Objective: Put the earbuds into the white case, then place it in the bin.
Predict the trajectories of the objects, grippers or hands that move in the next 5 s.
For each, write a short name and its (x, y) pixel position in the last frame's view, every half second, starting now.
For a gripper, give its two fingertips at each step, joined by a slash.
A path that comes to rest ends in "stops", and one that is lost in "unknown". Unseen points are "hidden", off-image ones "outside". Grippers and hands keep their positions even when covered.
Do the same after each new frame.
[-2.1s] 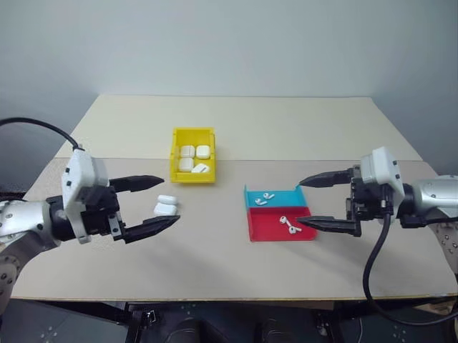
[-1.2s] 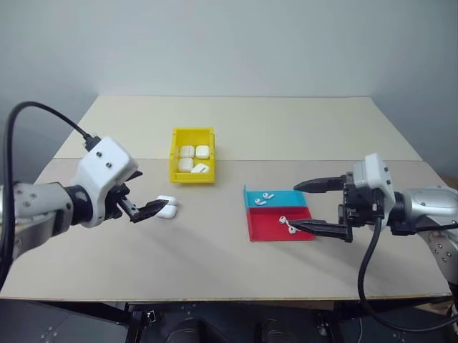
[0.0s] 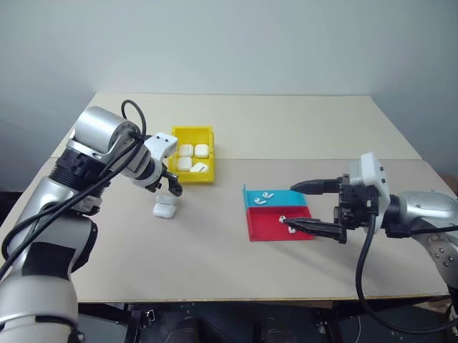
white earbud case: (166, 207) (166, 207) (166, 207) (164, 205) (181, 182) (222, 146) (219, 180) (224, 189) (230, 190) (231, 192) (234, 190)
left gripper: (152, 187)/(179, 194) (150, 199)/(177, 204) (153, 205)/(179, 208) (153, 207)/(177, 209) (174, 183)/(193, 189) (223, 141)/(238, 163) (219, 171)/(232, 203) (224, 181)/(236, 211) (230, 183)/(243, 211) (231, 185)/(243, 213) (234, 182)/(247, 210)
right gripper: (290, 188)/(282, 221) (296, 193)/(289, 226) (296, 193)/(291, 227) (297, 192)/(291, 226) (293, 187)/(286, 221) (284, 180)/(275, 212) (288, 189)/(279, 220) (293, 208)/(288, 234) (292, 218)/(290, 232) (292, 222)/(291, 232) (293, 223)/(292, 228)

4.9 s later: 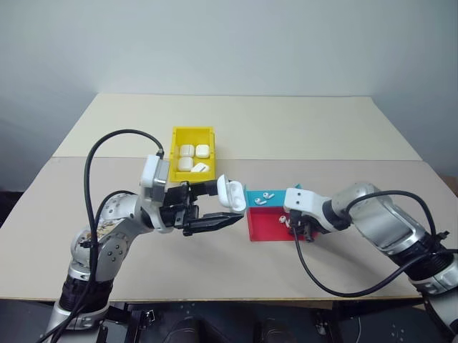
white earbud case: (232, 194) (243, 171) (256, 193) (260, 192) (261, 189) (262, 189) (262, 191) (237, 179) (242, 185) (245, 185) (245, 186)
white earbud: hidden hidden hidden (283, 161) (274, 164) (263, 173) (263, 179) (235, 169) (241, 174) (245, 174) (245, 174)
left gripper: (232, 186)/(244, 215) (242, 167)/(258, 189) (255, 184)/(268, 214) (260, 184)/(272, 214) (261, 181)/(273, 211) (262, 181)/(273, 210) (261, 183)/(272, 212) (236, 172)/(248, 199) (241, 177)/(252, 206) (245, 177)/(255, 206) (245, 177)/(257, 205)
right gripper: (292, 226)/(291, 232) (295, 211)/(294, 214) (281, 171)/(279, 175) (280, 151)/(277, 157) (272, 156)/(267, 164) (262, 164)/(257, 174) (272, 154)/(258, 184) (291, 135)/(277, 166) (265, 158)/(260, 175) (249, 175)/(247, 181) (244, 178)/(243, 182)

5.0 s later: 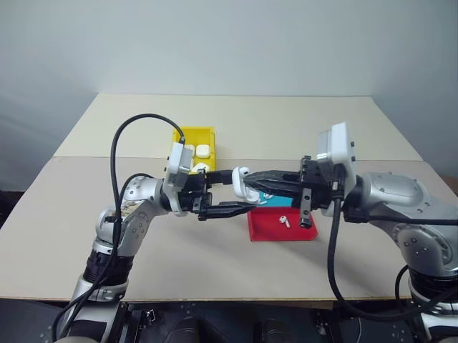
white earbud case: (245, 186) (246, 186) (246, 186) (247, 187) (248, 187) (246, 189) (247, 189) (245, 191) (235, 188) (231, 195) (236, 200)
white earbud: (245, 174) (248, 174) (248, 175) (248, 175) (248, 176) (246, 176) (248, 172) (298, 229) (288, 244) stops
left gripper: (245, 177)/(257, 205) (246, 177)/(257, 206) (246, 177)/(257, 207) (247, 178)/(258, 208) (247, 179)/(258, 209) (245, 180)/(257, 209) (247, 181)/(258, 211) (245, 181)/(255, 212) (235, 180)/(247, 208) (231, 186)/(243, 215) (235, 191)/(248, 221)
right gripper: (244, 178)/(243, 182) (250, 180)/(249, 184) (249, 182)/(248, 185) (248, 177)/(247, 181) (247, 176)/(246, 179) (247, 175)/(246, 178) (250, 175)/(249, 178) (254, 175)/(253, 178) (281, 169)/(281, 171) (283, 212)/(283, 216) (281, 217)/(282, 223)

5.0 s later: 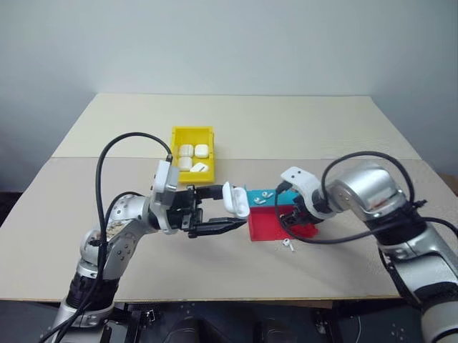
white earbud case: (236, 200) (236, 201) (237, 202) (236, 202) (235, 203) (233, 201) (239, 183) (246, 176) stops
white earbud: (285, 221) hidden hidden hidden hidden hidden (281, 143) (264, 154) (257, 158) (255, 159) (251, 158)
left gripper: (235, 191)/(248, 221) (236, 192)/(248, 222) (236, 193)/(249, 223) (235, 194)/(248, 222) (234, 194)/(247, 223) (232, 191)/(245, 221) (239, 177)/(250, 205) (245, 171)/(256, 199) (246, 171)/(258, 199) stops
right gripper: (281, 217)/(282, 223) (278, 216)/(280, 222) (275, 215)/(277, 220) (272, 216)/(274, 221) (275, 215)/(277, 220) (273, 203)/(274, 207) (278, 149)/(275, 154) (263, 146)/(258, 154) (255, 150)/(251, 160) (254, 152)/(250, 161) (250, 150)/(245, 159)

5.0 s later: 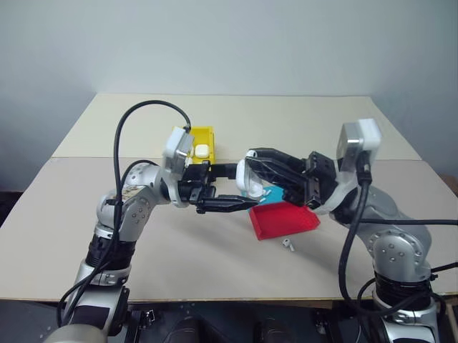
white earbud case: (249, 179) (248, 179) (246, 176) (229, 179) (216, 177) (209, 179) (207, 179) (204, 179) (205, 177) (220, 170) (234, 166)
white earbud: (251, 158) (250, 162) (250, 168) (233, 172) (220, 170) (213, 172) (211, 172) (207, 173) (208, 170) (224, 164) (238, 160)
white earbud: (259, 199) (259, 199) (259, 199) (256, 199) (256, 199) (256, 199) (256, 199) (254, 199) (250, 187) (270, 134) (247, 160)
left gripper: (248, 171)/(259, 202) (247, 171)/(258, 202) (245, 169)/(257, 199) (228, 171)/(240, 201) (215, 170)/(228, 197) (208, 172)/(223, 199) (206, 172)/(221, 198) (203, 173)/(218, 199) (204, 171)/(219, 197) (219, 164)/(233, 190) (233, 161)/(245, 187)
right gripper: (250, 150)/(245, 159) (248, 154)/(243, 163) (257, 147)/(247, 171) (272, 135)/(259, 163) (257, 165)/(262, 191) (252, 183)/(263, 196) (251, 194)/(258, 202) (252, 197)/(256, 202) (249, 182)/(250, 189) (272, 126)/(268, 133) (249, 152)/(244, 161)

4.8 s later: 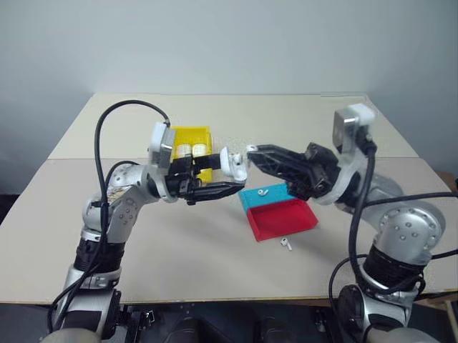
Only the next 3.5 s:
white earbud case: (233, 165) (235, 168) (233, 168) (238, 171) (242, 174) (240, 165) (201, 119) (196, 149)
white earbud: (250, 155) (243, 168) (239, 174) hidden hidden hidden hidden hidden
left gripper: (233, 160)/(245, 186) (234, 163)/(246, 188) (232, 163)/(244, 189) (237, 165)/(247, 190) (241, 167)/(251, 191) (237, 158)/(248, 180) (190, 116)/(214, 126) (186, 147)/(207, 146)
right gripper: (252, 146)/(247, 154) (244, 160)/(239, 171) (242, 166)/(237, 191) (240, 169)/(236, 186) (238, 171)/(236, 180) (245, 151)/(244, 154) (260, 151)/(260, 153) (252, 153)/(252, 155)

